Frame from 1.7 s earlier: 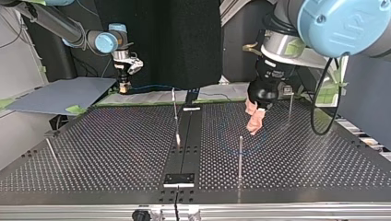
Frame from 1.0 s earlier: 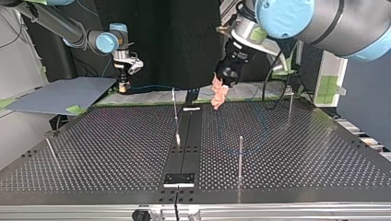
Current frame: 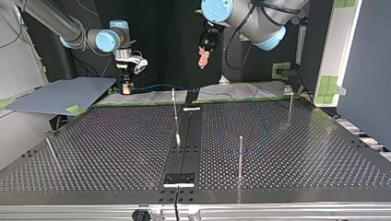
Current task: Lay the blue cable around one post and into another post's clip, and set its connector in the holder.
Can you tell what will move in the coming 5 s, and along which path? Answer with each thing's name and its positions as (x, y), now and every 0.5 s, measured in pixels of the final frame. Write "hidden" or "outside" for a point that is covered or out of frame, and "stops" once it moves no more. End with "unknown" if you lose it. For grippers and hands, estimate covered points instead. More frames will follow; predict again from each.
blue cable: (223, 115) (224, 115) (226, 115) (228, 114) (228, 114) (229, 114) stops
robot's left gripper: (204, 54) (211, 39) (213, 43) (208, 52) (202, 56) (198, 61) (196, 65) (194, 66) (193, 74) (194, 75) (197, 74)
robot's right gripper: (128, 89) (130, 89) (134, 82) (134, 81) (135, 79) (140, 77) (144, 75) (147, 74) stops

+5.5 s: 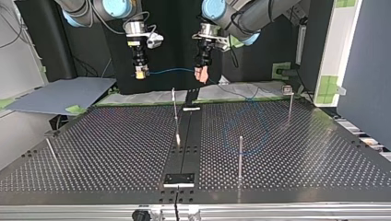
blue cable: (234, 113) (235, 112) (235, 112) (234, 113) (227, 114) stops
robot's left gripper: (201, 74) (203, 69) (202, 70) (200, 71) (197, 74) (198, 79) (197, 83) (198, 82) (199, 81) (199, 70) (199, 70)
robot's right gripper: (142, 74) (138, 71) (140, 69) (140, 71) (139, 76) (140, 77) (140, 80) (137, 85) (137, 84) (143, 86) (149, 90)

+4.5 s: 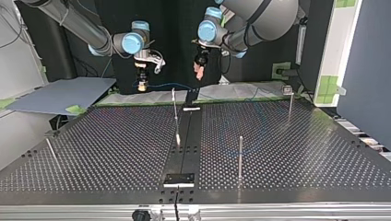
robot's left gripper: (199, 70) (199, 70) (198, 77) (193, 82) (197, 85) (196, 84) (191, 82) (193, 79) (196, 79) (196, 81) (195, 82)
robot's right gripper: (143, 86) (149, 90) (149, 90) (154, 86) (156, 85) (158, 85) (157, 85) (151, 85) (150, 79) (142, 83) (131, 86)

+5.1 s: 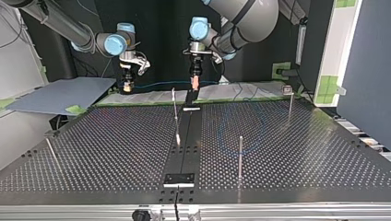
robot's left gripper: (195, 82) (191, 82) (187, 82) (187, 87) (191, 88) (192, 89) (192, 88) (191, 93) (192, 96) (193, 97) (193, 101)
robot's right gripper: (129, 86) (126, 88) (120, 89) (121, 89) (121, 89) (121, 88) (121, 88) (121, 88) (121, 88) (121, 89) (120, 92)

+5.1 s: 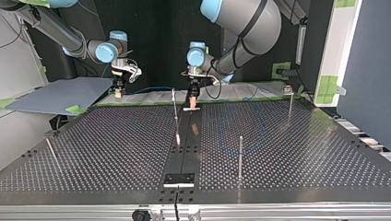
robot's left gripper: (193, 102) (192, 104) (194, 106) (194, 107) (191, 103) (193, 97) (189, 91) (189, 88) (183, 83) stops
robot's right gripper: (120, 93) (118, 95) (113, 97) (111, 99) (112, 98) stops

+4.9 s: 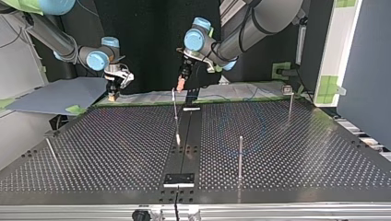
robot's left gripper: (182, 82) (182, 82) (182, 82) (182, 82) (182, 83) (183, 83) (186, 79) (193, 69) (204, 76) (222, 92) (232, 104)

